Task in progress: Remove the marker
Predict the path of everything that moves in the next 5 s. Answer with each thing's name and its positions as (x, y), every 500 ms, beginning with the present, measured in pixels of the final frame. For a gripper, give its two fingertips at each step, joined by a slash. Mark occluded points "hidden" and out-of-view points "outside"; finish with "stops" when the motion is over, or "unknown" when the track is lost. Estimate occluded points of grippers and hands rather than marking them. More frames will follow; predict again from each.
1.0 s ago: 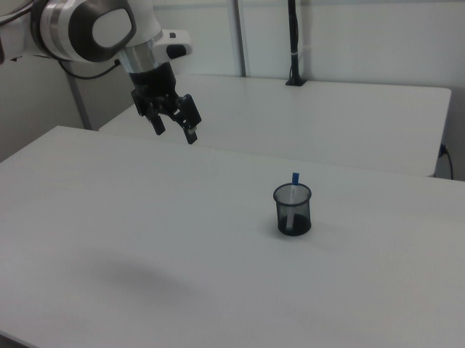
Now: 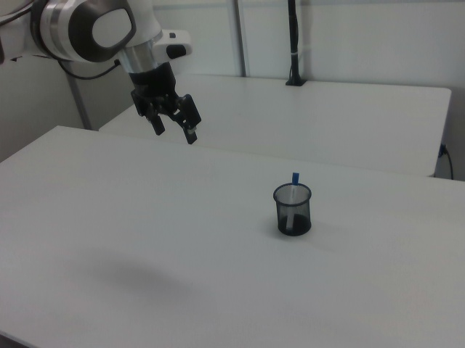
white marker with blue cap: (293, 202) (293, 202) (293, 202) (293, 202) (293, 201) (291, 200) (290, 199) (288, 165) (252, 177) (200, 209) (190, 221)
gripper: (193, 141)/(164, 133) (208, 148)/(174, 144) (268, 161)/(234, 160) (297, 162)/(266, 159) (303, 177)/(275, 173) (300, 177)/(285, 175) (298, 173)/(293, 172) (305, 133)/(299, 132) (259, 131)/(253, 130) (215, 185)/(210, 184) (204, 209)/(199, 208)

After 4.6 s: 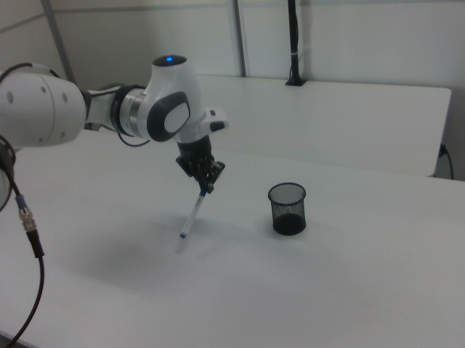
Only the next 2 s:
white marker with blue cap: (193, 213) (190, 222) (186, 231) stops
gripper: (212, 190)/(207, 189) (204, 210)/(200, 208) (208, 213)/(195, 209) (212, 191)/(188, 182) (187, 154)/(162, 145)

